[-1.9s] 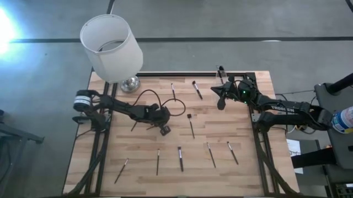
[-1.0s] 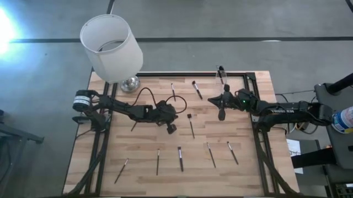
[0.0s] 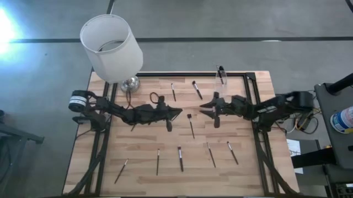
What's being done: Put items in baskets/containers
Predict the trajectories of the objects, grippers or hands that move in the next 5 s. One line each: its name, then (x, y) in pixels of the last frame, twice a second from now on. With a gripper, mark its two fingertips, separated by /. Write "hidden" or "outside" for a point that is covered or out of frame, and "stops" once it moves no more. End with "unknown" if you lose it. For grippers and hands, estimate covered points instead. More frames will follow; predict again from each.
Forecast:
thin makeup brush: (177, 114) (176, 114) (176, 113) (178, 112) (191, 99) (218, 73) (220, 75) stops
robot's left gripper: (182, 109)/(182, 109) (179, 108)/(179, 108) (179, 108)/(179, 108) (179, 107)/(179, 107) (173, 109)/(173, 110) (171, 113)/(171, 113) (172, 114)/(172, 114) (172, 114)/(172, 114) (172, 114)/(172, 114) (172, 114)/(172, 114) (173, 116)/(173, 116)
robot's right gripper: (199, 111)/(199, 107) (180, 114)/(180, 108) (178, 114)/(177, 109) (177, 113)/(177, 113) (188, 97)/(188, 97) (219, 65)/(219, 65) (217, 67)/(217, 67) (217, 69)/(217, 69) (216, 71)/(218, 70) (220, 71)/(222, 69) (219, 92)/(219, 92)

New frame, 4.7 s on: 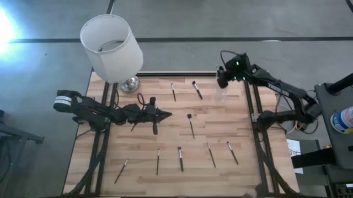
thin makeup brush: (211, 155) (211, 155) (211, 155) (211, 155) (211, 155) (213, 153) hidden (210, 127) (208, 111) (216, 84) (219, 74)
robot's left gripper: (172, 114)/(172, 114) (174, 120)/(174, 120) (176, 132)/(176, 132) stops
robot's right gripper: (220, 75)/(221, 75) (220, 104)/(220, 104) (218, 130)/(218, 130) (207, 143)/(210, 139) (208, 147)/(211, 143) (209, 146)/(209, 145) (204, 144)/(205, 144) (202, 133)/(202, 133) (205, 106)/(205, 106) (213, 73)/(213, 73) (223, 63)/(223, 63)

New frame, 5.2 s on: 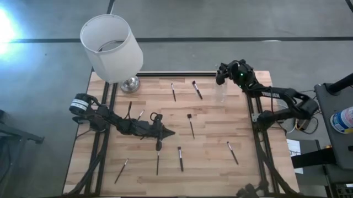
thin makeup brush: (121, 171) (121, 171) (121, 171) (121, 171) (121, 171) (121, 171) hidden hidden hidden (152, 149) (166, 136)
robot's left gripper: (175, 134)/(175, 134) (175, 134)/(175, 134) (175, 134)/(175, 134) (174, 133)/(174, 133) (161, 150)/(161, 150) (136, 159)/(138, 160) (127, 159)/(130, 161) (128, 159)/(129, 160) (130, 158)/(130, 158) (152, 146)/(152, 146) (172, 133)/(172, 133)
robot's right gripper: (221, 64)/(221, 64) (220, 67)/(220, 67) (220, 68)/(222, 66) (220, 70)/(221, 70) (219, 82)/(219, 82) (221, 86)/(221, 85) (220, 86)/(220, 86) (220, 86)/(220, 86) (220, 86)/(220, 86) (218, 89)/(218, 88) (210, 101)/(210, 101)

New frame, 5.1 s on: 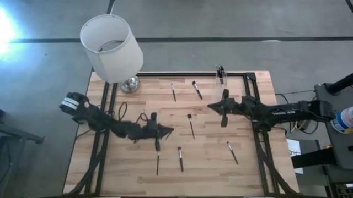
thin makeup brush: (169, 133) (176, 124) (176, 124) (176, 124) (178, 122) (188, 108) (212, 80) (218, 72) stops
robot's left gripper: (174, 129)/(174, 129) (178, 120)/(178, 120) (178, 120)/(178, 120) (178, 120)/(178, 120) (178, 120)/(178, 120) (175, 116)/(175, 118) (174, 120)/(174, 120) stops
robot's right gripper: (207, 106)/(207, 106) (194, 121)/(193, 119) (181, 125)/(180, 119) (178, 126)/(177, 121) (175, 123)/(175, 122) (181, 116)/(181, 115) (215, 70)/(215, 70) (218, 67)/(218, 67) (220, 62)/(220, 62) stops

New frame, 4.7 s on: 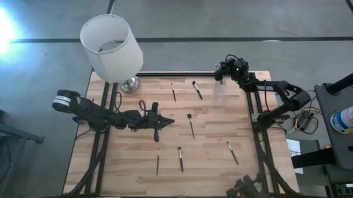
thin makeup brush: (220, 73) (220, 73) (220, 74) (220, 75) (220, 76) (220, 78) stops
robot's left gripper: (174, 120)/(174, 120) (174, 120)/(174, 120) (174, 120)/(174, 120) (174, 120)/(174, 120) (174, 120)/(174, 120) (174, 120)/(174, 120) (174, 120)/(174, 120) (174, 120)/(174, 120) (174, 120)/(174, 120) (171, 123)/(171, 123) (150, 120)/(150, 120)
robot's right gripper: (220, 63)/(221, 62) (222, 60)/(222, 60) (221, 70)/(221, 70) (222, 72)/(223, 72) (220, 75)/(220, 75) (216, 76)/(217, 76) (216, 77)/(216, 76) (216, 77)/(217, 76) (219, 74)/(220, 73) (217, 88)/(218, 88) (214, 101)/(214, 101)

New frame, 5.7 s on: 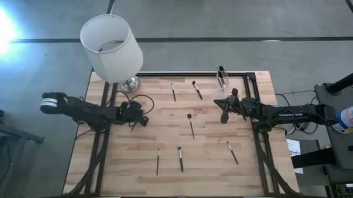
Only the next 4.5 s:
thin makeup brush: (138, 120) (136, 120) (136, 120) (150, 125) (152, 134) (154, 140) (154, 143) stops
robot's left gripper: (143, 111)/(144, 111) (143, 112)/(144, 112) (144, 114)/(144, 114) (155, 117)/(155, 117) (164, 124)/(165, 127) (167, 132)/(168, 135) (167, 138)/(168, 141) (167, 139)/(168, 143) (168, 143)/(169, 147) (168, 142)/(168, 146)

